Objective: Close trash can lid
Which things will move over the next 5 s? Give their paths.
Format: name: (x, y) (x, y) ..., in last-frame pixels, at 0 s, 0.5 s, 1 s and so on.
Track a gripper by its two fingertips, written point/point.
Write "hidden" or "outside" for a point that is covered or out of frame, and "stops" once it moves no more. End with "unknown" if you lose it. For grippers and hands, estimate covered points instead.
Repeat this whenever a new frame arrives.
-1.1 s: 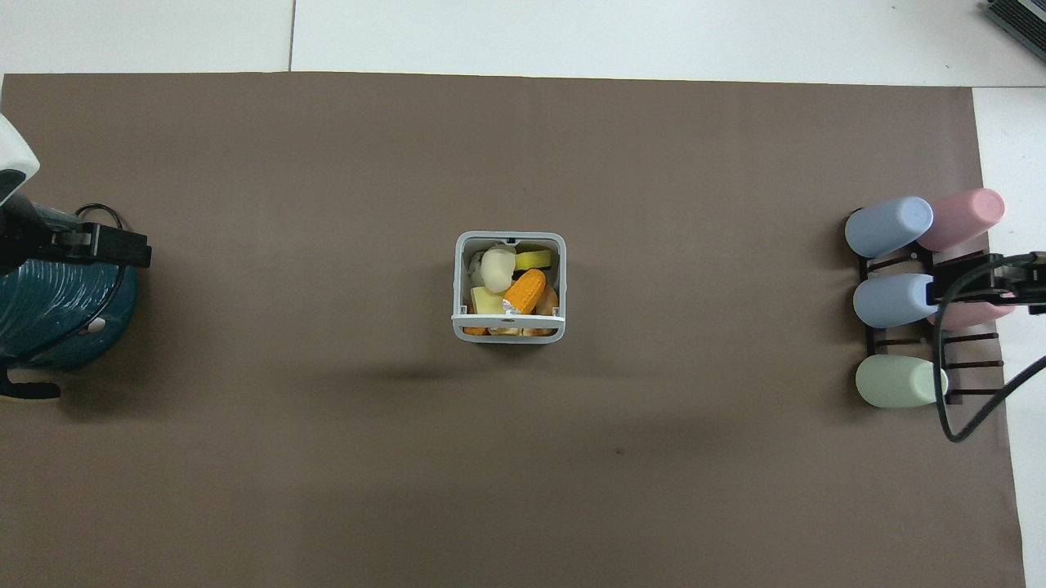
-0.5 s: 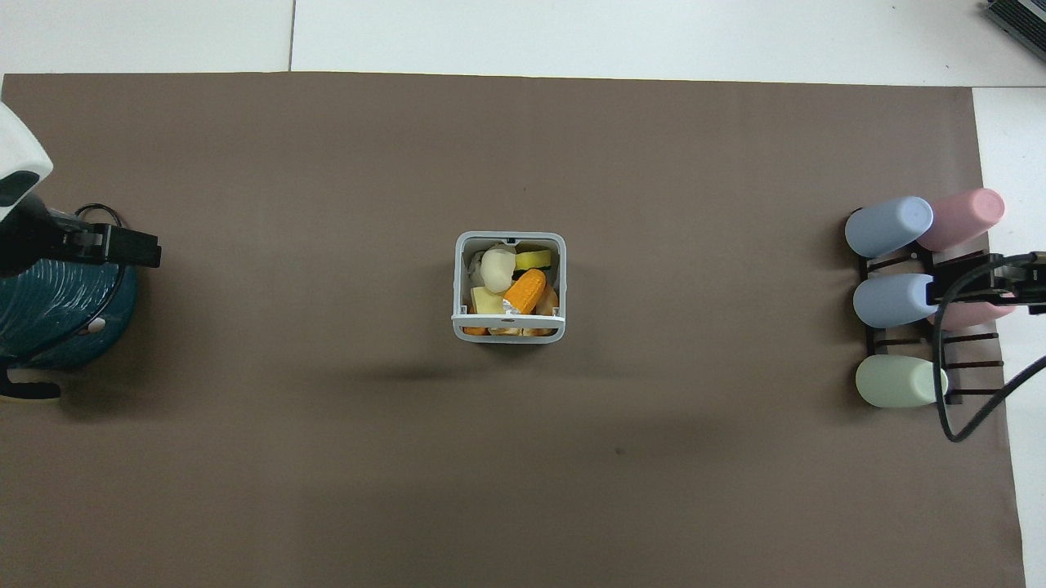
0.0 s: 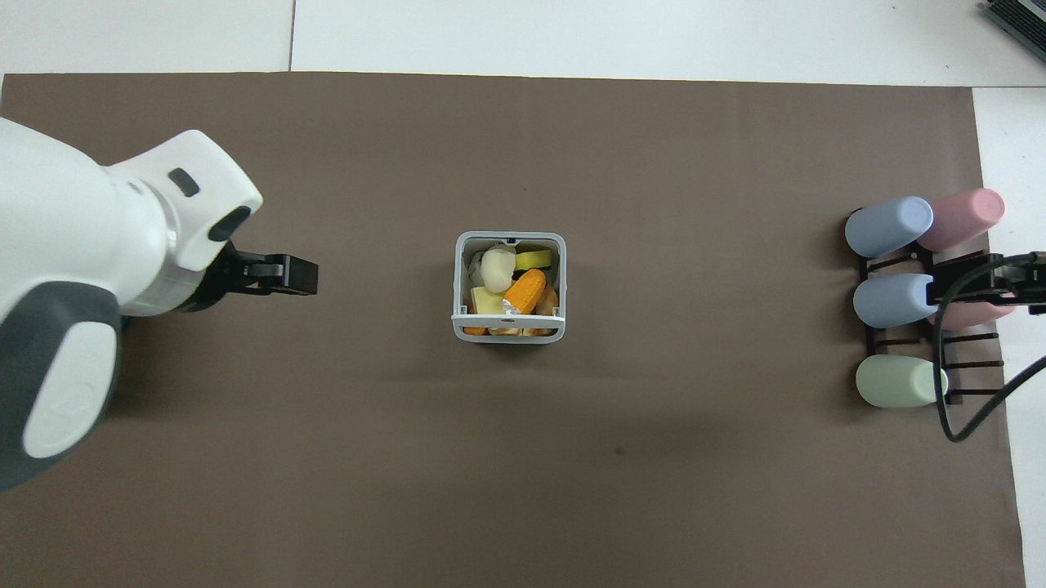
white trash can lid: (508, 322) (508, 322) (508, 322) (508, 322) (508, 322) (508, 321) (508, 311) (510, 298) (510, 290) stops
robot's left gripper: (308, 281)/(221, 280) (429, 308)/(349, 328) (505, 333)/(439, 366) (499, 359)/(497, 360) (515, 377)/(515, 377) (525, 356)/(525, 356) (511, 307)/(510, 307) (505, 273)/(505, 274) (506, 266)/(505, 267) stops

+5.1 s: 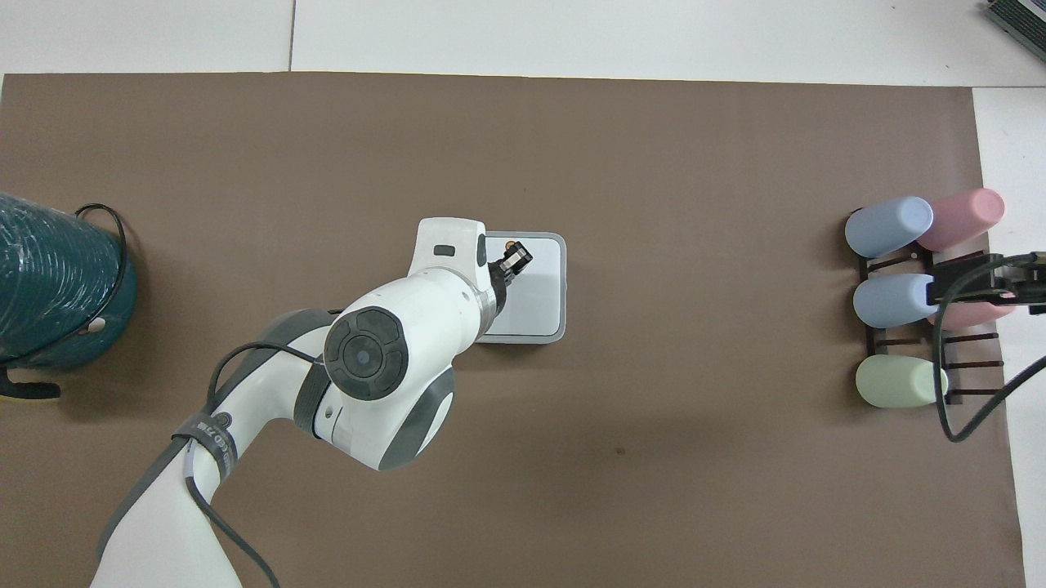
robot's left gripper: (510, 263)/(510, 264) (511, 263)/(510, 264) (511, 263)/(511, 263) (508, 244)/(508, 244) (442, 208)/(442, 208) (274, 218)/(274, 218) (158, 256)/(157, 257) (137, 278)/(99, 280) (142, 276)/(42, 279) (146, 254)/(46, 251) (147, 254)/(48, 250)

